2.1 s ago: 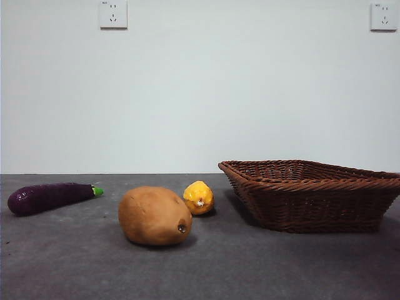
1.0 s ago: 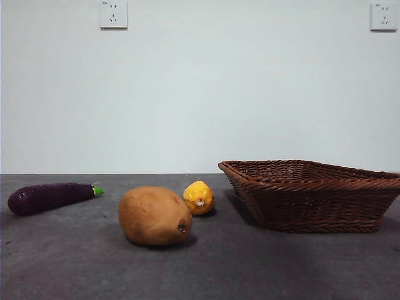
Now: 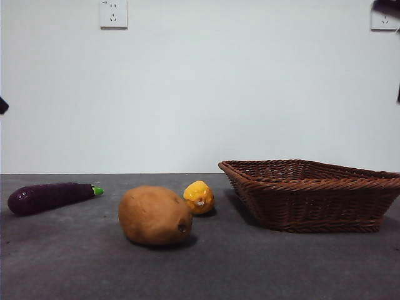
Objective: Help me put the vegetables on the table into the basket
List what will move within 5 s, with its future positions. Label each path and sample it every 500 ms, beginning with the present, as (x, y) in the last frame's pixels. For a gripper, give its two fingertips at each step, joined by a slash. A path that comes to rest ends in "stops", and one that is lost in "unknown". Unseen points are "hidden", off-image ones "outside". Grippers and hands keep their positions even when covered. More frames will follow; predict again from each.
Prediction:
brown wicker basket: (310, 196) (310, 196) (310, 196) (310, 195) (310, 194) (321, 114) (356, 60) (385, 59) (391, 90) (363, 98) (261, 123)
yellow corn cob: (198, 197) (198, 197) (198, 197) (198, 197) (198, 197) (198, 197) (198, 197) (198, 197) (197, 187) (193, 141) (190, 83)
left gripper: outside outside outside outside outside (93, 112)/(104, 106) (137, 154)/(174, 139) (165, 189)/(214, 176) (176, 187)/(221, 185) (179, 138)/(209, 145) (174, 80)/(208, 86)
right gripper: (398, 103)/(399, 122) (347, 128)/(396, 145) (327, 146)/(377, 161) (325, 176)/(359, 180) (335, 185)/(345, 187) (359, 98)/(365, 99) outside outside outside outside (286, 105)/(292, 106)

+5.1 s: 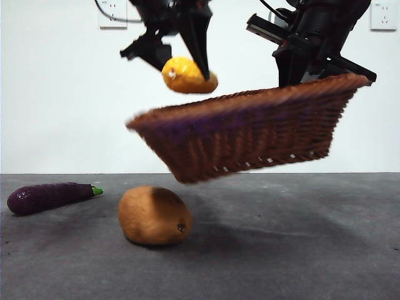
brown wicker basket: (249, 126) (242, 124) (296, 129) (312, 134) (331, 137) (331, 137) (325, 138) (286, 137) (269, 142) (285, 146) (295, 146)
yellow corn cob: (189, 76) hidden hidden (246, 134) (267, 137) (267, 137) (260, 138) (229, 138) hidden (204, 150) (215, 151)
brown potato: (155, 216) (155, 216) (155, 216) (155, 216) (155, 216) (154, 215) (182, 135) (204, 84) (216, 119) (230, 149) (242, 150)
left gripper: (173, 73)/(208, 79) (171, 110)/(225, 98) (117, 47)/(156, 28) (90, 172)/(162, 146) (103, 216)/(177, 186) (123, 233)/(181, 205) (156, 154)/(210, 123) (177, 109)/(239, 73) (131, 110)/(194, 96) (42, 116)/(95, 125) (6, 167)/(53, 167)
right gripper: (286, 105)/(292, 106) (284, 101)/(290, 103) (326, 110)/(333, 111) (343, 115)/(349, 116) (363, 121)/(369, 122) (363, 121)/(369, 122) (356, 122)/(362, 122) (310, 118)/(316, 119) (291, 118)/(298, 118) (308, 122)/(315, 122) (318, 124)/(325, 124)

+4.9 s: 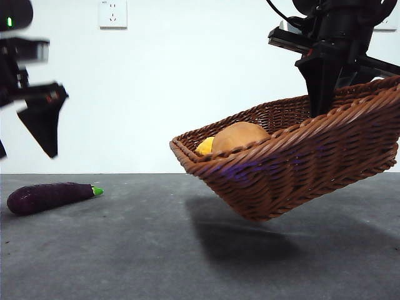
brown wicker basket: (295, 146) (296, 147) (294, 146) (285, 142) (281, 138) (282, 133) (315, 143) (310, 192) (315, 191) stops
yellow corn cob: (215, 151) (216, 152) (215, 151) (207, 146) (206, 146) hidden hidden (256, 179) (262, 179) stops
brown potato: (242, 150) (243, 151) (242, 150) (232, 143) (227, 139) (228, 128) (272, 135) (271, 184) (279, 183) stops
purple eggplant: (54, 197) (55, 196) (87, 140) (163, 92) (213, 79) (233, 111) (279, 119) (280, 169) (287, 169) stops
left gripper: (4, 157)/(53, 157) (17, 200)/(53, 203) (53, 147)/(77, 148) (129, 105)/(158, 93) (189, 89)/(221, 54) (184, 94)/(239, 28) outside outside outside outside outside
right gripper: (318, 124)/(325, 124) (319, 124)/(326, 124) (318, 124)/(325, 124) (311, 119)/(318, 119) (306, 117)/(313, 117) (308, 115)/(315, 115) (348, 129)/(354, 130) (333, 183)/(343, 185) (321, 168)/(374, 183) outside outside

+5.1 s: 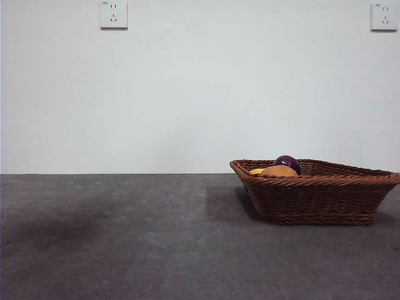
right gripper: outside outside outside outside (359, 22)/(399, 35) (366, 20)/(399, 33) (389, 29)/(399, 41) outside outside outside outside

